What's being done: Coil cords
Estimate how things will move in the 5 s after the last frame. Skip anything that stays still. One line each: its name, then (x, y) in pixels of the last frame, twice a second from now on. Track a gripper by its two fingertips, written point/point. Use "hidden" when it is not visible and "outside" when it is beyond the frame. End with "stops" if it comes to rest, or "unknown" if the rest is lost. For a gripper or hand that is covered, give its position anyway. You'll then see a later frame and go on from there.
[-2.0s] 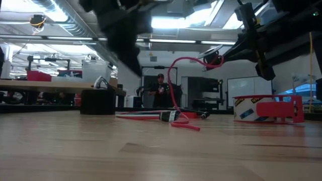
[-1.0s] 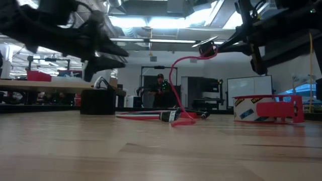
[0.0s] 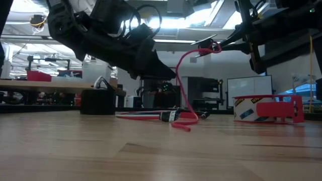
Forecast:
red cord: (189, 74) (189, 74) (190, 73) (187, 75) (185, 76) (182, 77) (185, 80) (183, 83) (188, 87) (201, 89) (217, 89)
black and white spool: (207, 46) (207, 46) (206, 44) (207, 47) (209, 50) (210, 53) (218, 60) (221, 57) (223, 59) (226, 67) (231, 89)
robot's left gripper: (171, 78)/(175, 77) (167, 88)/(171, 87) (178, 88)/(183, 88) (187, 90)/(192, 89) (187, 90)/(187, 90) (164, 94)/(164, 94) (167, 92)/(168, 92) (165, 86)/(165, 86) (173, 81)/(173, 81) (176, 89)/(176, 89) (185, 74)/(185, 74)
robot's right gripper: (214, 50)/(214, 50) (214, 50)/(214, 50) (213, 48)/(213, 48) (213, 46)/(213, 46) (213, 46)/(213, 46) (217, 57)/(217, 57) (227, 68)/(227, 68) (227, 58)/(227, 58) (233, 65)/(233, 65) (233, 65)/(233, 66) (237, 89)/(237, 89)

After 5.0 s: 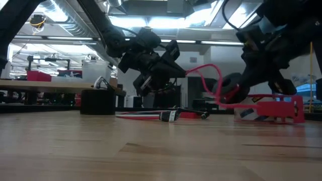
red cord: (217, 89) (214, 81) (208, 88) (210, 81) (220, 72) (226, 62) (225, 54) (211, 85) (218, 84) (223, 82) (212, 87)
black and white spool: (231, 89) (213, 79) (215, 80) (213, 76) (209, 70) (204, 70) (201, 69) (201, 60) (199, 54) (199, 51) (200, 43)
robot's left gripper: (185, 74)/(185, 74) (189, 67)/(189, 67) (182, 73)/(183, 73) (188, 68)/(188, 68) (197, 59)/(197, 59) (205, 47)/(205, 47) (210, 33)/(210, 33) (207, 47)/(207, 47) (210, 55)/(210, 55) (213, 51)/(213, 51) (201, 64)/(201, 64)
robot's right gripper: (237, 89)/(237, 89) (221, 80)/(221, 80) (222, 80)/(222, 80) (219, 77)/(220, 77) (216, 72)/(216, 72) (211, 72)/(212, 72) (209, 70)/(209, 70) (209, 61)/(210, 61) (207, 55)/(207, 55) (207, 53)/(207, 53) (207, 47)/(207, 47)

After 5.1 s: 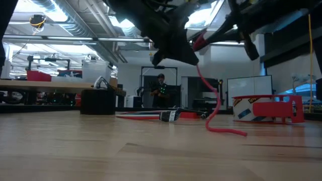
red cord: (210, 87) (215, 86) (228, 78) (228, 78) (230, 73) (234, 67) (237, 63) stops
black and white spool: (200, 41) (218, 42) (240, 44) (241, 44) (242, 36) (244, 27) (245, 21) (246, 20) (246, 19) (246, 17) (246, 16)
robot's left gripper: (197, 63)/(197, 63) (189, 69)/(189, 69) (188, 70)/(188, 70) (174, 90)/(174, 89) (151, 72)/(151, 72) (119, 60)/(119, 60) (150, 63)/(150, 63) (202, 73)/(202, 72) (206, 70)/(206, 70) (204, 76)/(208, 69) (228, 79)/(233, 73)
robot's right gripper: (208, 42)/(208, 43) (228, 38)/(228, 38) (248, 45)/(248, 45) (249, 51)/(249, 51) (251, 40)/(251, 40) (251, 31)/(251, 31) (251, 27)/(251, 27) (252, 26)/(252, 27) (252, 25)/(252, 25) (251, 27)/(251, 27) (251, 21)/(251, 21)

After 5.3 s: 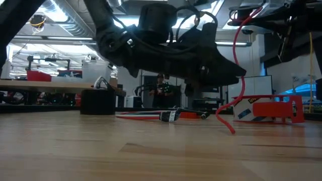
red cord: (238, 62) (242, 64) (245, 65) (249, 67) (250, 67) (250, 67) (246, 65) (235, 58) (226, 60) (217, 64) (220, 61)
black and white spool: (246, 15) (246, 12) (246, 10) (243, 7) (242, 6) (242, 6) (242, 8) (241, 15) (242, 30) (245, 47) (248, 55)
robot's left gripper: (239, 79)/(245, 73) (241, 83)/(247, 76) (242, 80)/(249, 73) (245, 80)/(252, 73) (245, 80)/(251, 74) (255, 95)/(263, 89) (258, 97)/(263, 94) (243, 107)/(243, 107) (198, 111)/(198, 111) (180, 98)/(180, 98) (182, 87)/(182, 87)
robot's right gripper: (251, 21)/(251, 21) (251, 19)/(251, 19) (251, 16)/(251, 16) (247, 16)/(247, 16) (246, 15)/(246, 15) (246, 15)/(246, 15) (246, 16)/(246, 16) (246, 20)/(246, 20) (249, 41)/(249, 41) (252, 57)/(252, 58) (257, 63)/(257, 63)

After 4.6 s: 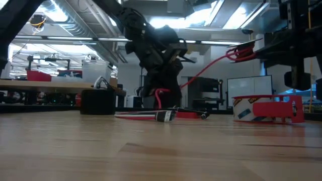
red cord: (215, 65) (221, 60) (226, 68) (226, 86) (217, 87) (212, 74) (208, 67) (214, 73) (209, 70) stops
black and white spool: (245, 51) (249, 56) (250, 66) (243, 83) (225, 97) (216, 88) (214, 81) (216, 66) (221, 54) (231, 49) (236, 44)
robot's left gripper: (179, 98)/(179, 98) (188, 77)/(188, 77) (194, 84)/(194, 84) (203, 89)/(203, 89) (209, 69)/(209, 69) (209, 60)/(209, 60) (217, 55)/(217, 55) (224, 80)/(224, 80) (210, 79)/(210, 79) (201, 91)/(201, 91) (200, 92)/(200, 92)
robot's right gripper: (252, 57)/(252, 57) (260, 66)/(260, 66) (261, 70)/(261, 70) (251, 85)/(251, 85) (234, 94)/(234, 94) (225, 84)/(225, 84) (222, 79)/(222, 79) (223, 67)/(223, 67) (230, 53)/(230, 53) (241, 51)/(241, 51) (249, 41)/(249, 41)

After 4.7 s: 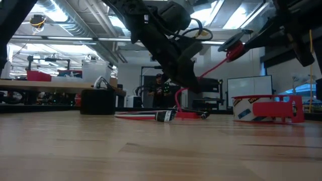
red cord: (209, 72) (210, 68) (211, 64) (212, 64) (213, 69) (205, 74) (200, 79) (201, 82) (203, 84) (205, 89) (203, 92)
black and white spool: (234, 47) (236, 43) (238, 40) (237, 41) (237, 51) (224, 61) (216, 70) (216, 76) (217, 80) (219, 86) (211, 91)
robot's left gripper: (197, 93)/(197, 93) (199, 93)/(201, 91) (184, 104)/(186, 102) (179, 106)/(180, 106) (170, 107)/(170, 107) (169, 91)/(169, 91) (170, 86)/(170, 86) (175, 94)/(175, 94) (184, 82)/(184, 82) (184, 82)/(184, 82) (193, 75)/(193, 75)
robot's right gripper: (246, 47)/(246, 47) (248, 40)/(248, 41) (249, 41)/(249, 41) (249, 42)/(249, 42) (250, 49)/(250, 50) (236, 63)/(236, 63) (225, 72)/(225, 72) (220, 66)/(220, 66) (224, 79)/(224, 80) (226, 79)/(226, 79) (218, 85)/(218, 85)

